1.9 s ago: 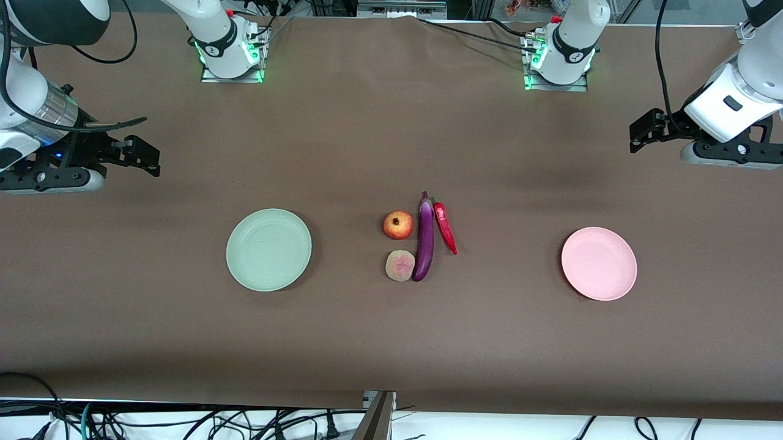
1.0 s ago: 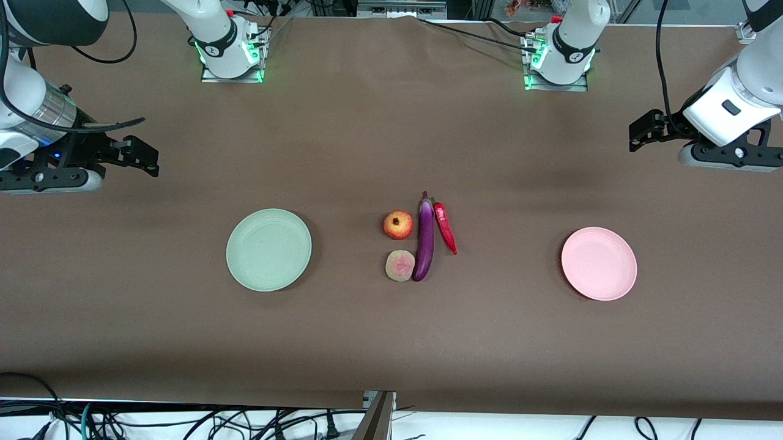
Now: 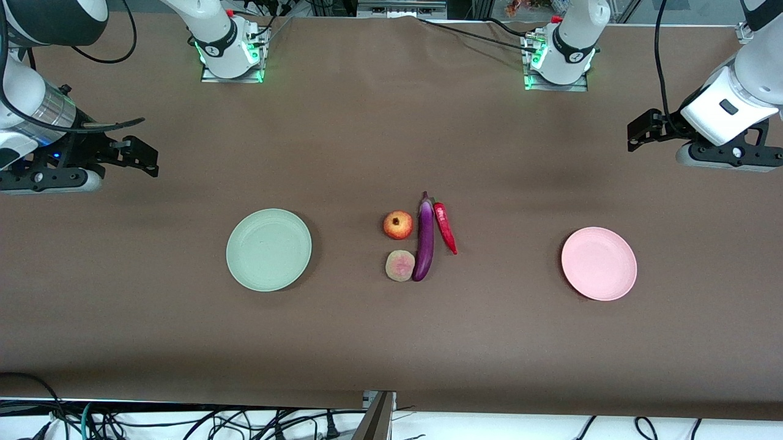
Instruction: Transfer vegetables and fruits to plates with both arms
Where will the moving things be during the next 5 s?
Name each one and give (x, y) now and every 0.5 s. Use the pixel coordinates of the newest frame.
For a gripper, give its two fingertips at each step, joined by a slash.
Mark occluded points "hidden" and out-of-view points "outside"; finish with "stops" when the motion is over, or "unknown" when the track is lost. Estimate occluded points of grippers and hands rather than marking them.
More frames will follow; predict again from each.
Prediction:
red chili pepper: (445, 227) (445, 227) (445, 227) (445, 227) (445, 227) (445, 227) (445, 227) (445, 227) (466, 228) (526, 237) (583, 252)
robot's left gripper: (630, 147)/(680, 151) (630, 147)/(679, 151) (602, 156)/(648, 163) (530, 197)/(569, 205) (459, 213)/(495, 213) (436, 228)/(469, 226) (437, 229)/(462, 227) (443, 228)/(452, 228) (453, 229)/(461, 229) (519, 238)/(528, 238) (582, 251)/(592, 253)
robot's right gripper: (107, 174)/(155, 173) (107, 175)/(155, 173) (106, 175)/(155, 173) (113, 174)/(161, 172) (156, 195)/(201, 191) (217, 196)/(257, 191) (297, 204)/(332, 208) (356, 206)/(388, 213) (369, 207)/(401, 214) (383, 215)/(413, 221) (389, 217)/(414, 222)

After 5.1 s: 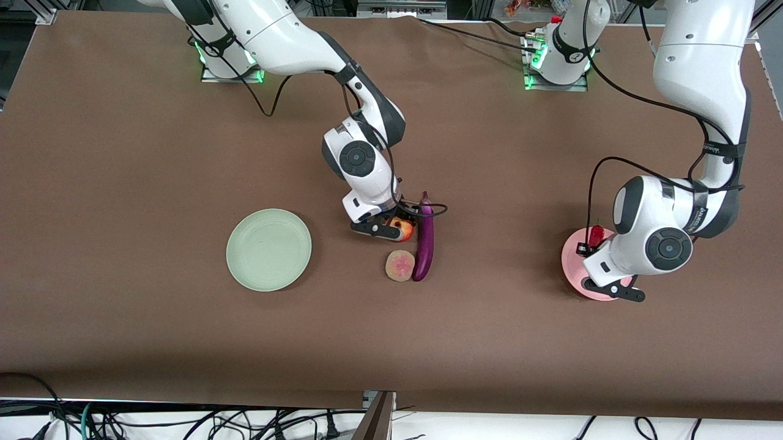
red pomegranate: (400, 227) (398, 229) (338, 238) (283, 245) (257, 248) (251, 252) (241, 264) stops
purple eggplant: (425, 238) (425, 238) (425, 238) (425, 238) (425, 238) (426, 238) (448, 239) (540, 236) (594, 240) (589, 245) (590, 246)
robot's left gripper: (587, 254)/(597, 256) (576, 255)/(602, 262) (545, 238)/(580, 251) (457, 226)/(490, 235) (411, 228)/(443, 232) (416, 231)/(437, 234) (439, 232)/(450, 233) (537, 228)/(550, 229) (591, 232)/(604, 233) (582, 238)/(599, 240) (578, 239)/(612, 244)
robot's right gripper: (389, 218)/(413, 223) (386, 220)/(409, 225) (340, 219)/(367, 224) (255, 234)/(283, 235) (242, 237)/(268, 237) (236, 234)/(269, 235) (278, 229)/(312, 235) (347, 259)/(380, 265) (375, 268)/(407, 271) (385, 266)/(416, 268) (388, 273)/(411, 274)

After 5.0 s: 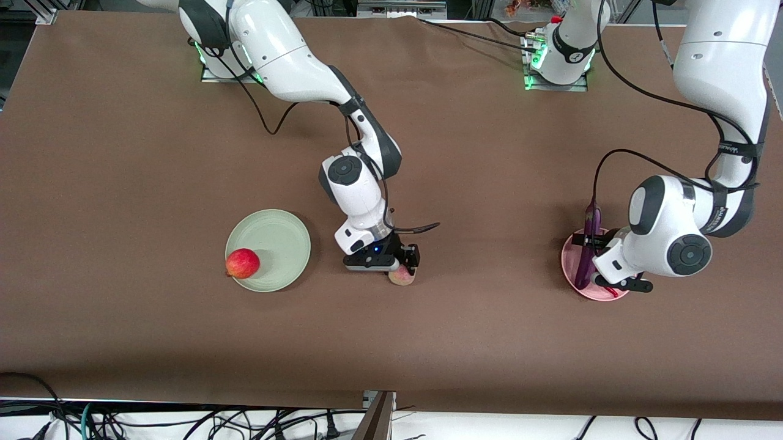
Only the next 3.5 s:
pale pink peach: (401, 271) (356, 286) (284, 268) (278, 256) stops
robot's left gripper: (577, 239)/(611, 243) (598, 226)/(638, 237) (637, 172)/(686, 182) (670, 165)/(719, 170) (660, 161)/(710, 167) stops
robot's right gripper: (388, 272)/(411, 273) (341, 287)/(365, 289) (271, 272)/(294, 269) (261, 258)/(292, 254) (243, 254)/(275, 251) (164, 189)/(203, 184) (126, 144)/(169, 138) (110, 143)/(155, 138)

